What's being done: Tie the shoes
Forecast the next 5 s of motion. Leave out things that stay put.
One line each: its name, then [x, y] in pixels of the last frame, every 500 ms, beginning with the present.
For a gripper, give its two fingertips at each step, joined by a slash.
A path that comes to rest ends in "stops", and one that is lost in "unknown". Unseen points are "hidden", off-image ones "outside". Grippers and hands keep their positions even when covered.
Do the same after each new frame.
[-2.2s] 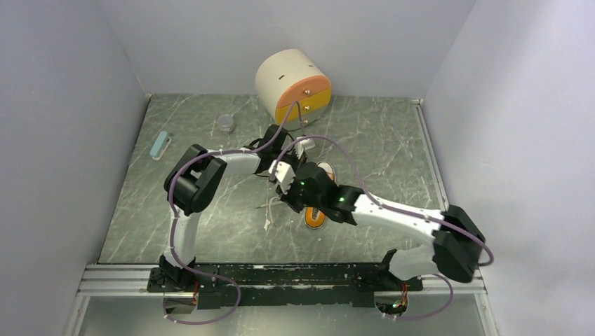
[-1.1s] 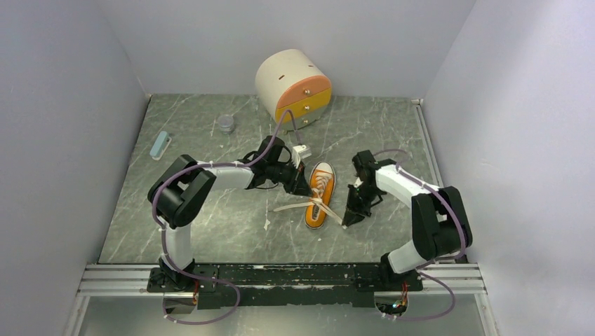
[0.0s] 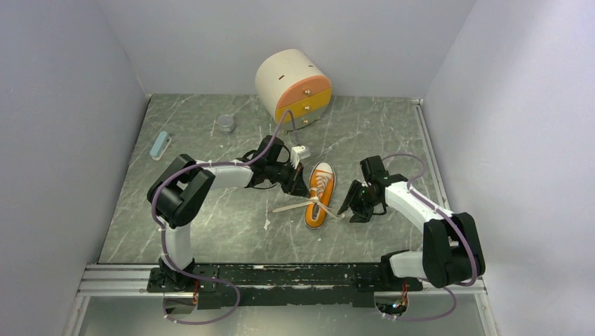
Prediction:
robot's left gripper: [310, 195]/[310, 195] [309, 189]/[309, 189] [305, 191]/[305, 191] [303, 192]/[303, 192] [303, 195]/[303, 195] [307, 205]/[307, 205] [303, 193]/[311, 202] [313, 183]/[321, 194] [310, 190]/[314, 197] [315, 188]/[318, 194] [318, 192]/[318, 192]
robot's right gripper: [339, 213]/[350, 220] [344, 224]/[353, 231] [339, 196]/[352, 201] [322, 212]/[332, 212] [322, 208]/[326, 207] [323, 203]/[323, 203] [321, 204]/[321, 204] [321, 201]/[321, 201] [321, 197]/[321, 197] stops

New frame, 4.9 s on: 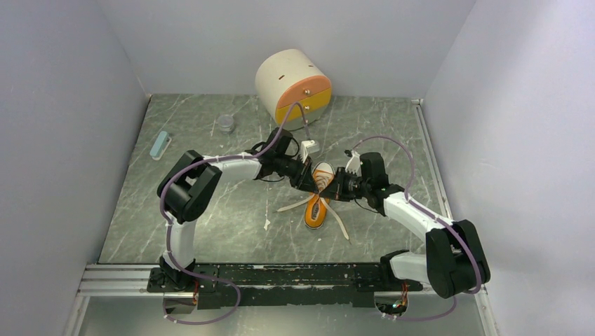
robot's left gripper: [319, 192]/[319, 193] [318, 190]/[318, 191] [319, 189]/[319, 189] [322, 187]/[322, 188] [323, 187]/[323, 187] [324, 188]/[324, 188] [324, 187]/[324, 188] [321, 189]/[322, 190] [311, 183]/[315, 186] [308, 189]/[308, 189] [293, 194]/[293, 194]
robot's right gripper: [320, 194]/[321, 194] [321, 184]/[329, 185] [320, 187]/[321, 187] [317, 186]/[321, 187] [330, 185]/[331, 185] [324, 185]/[326, 185] [321, 186]/[324, 188] [322, 189]/[322, 189] [322, 189]/[322, 189] [329, 188]/[329, 188] [343, 190]/[343, 190]

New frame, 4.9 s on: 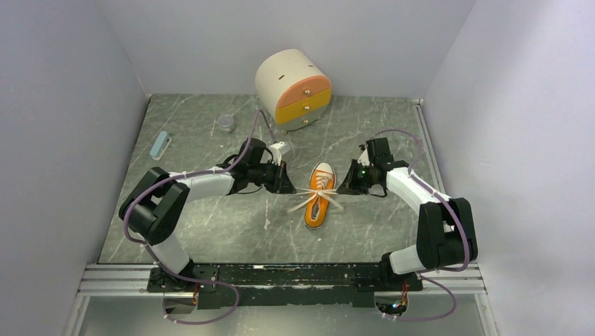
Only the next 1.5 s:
robot's left gripper: [295, 191]/[295, 191] [293, 195]/[293, 195] [259, 166]/[280, 170] [170, 99]/[203, 106]
robot's right gripper: [339, 191]/[339, 191] [350, 194]/[350, 194] [362, 158]/[385, 170] [400, 110]/[434, 114]

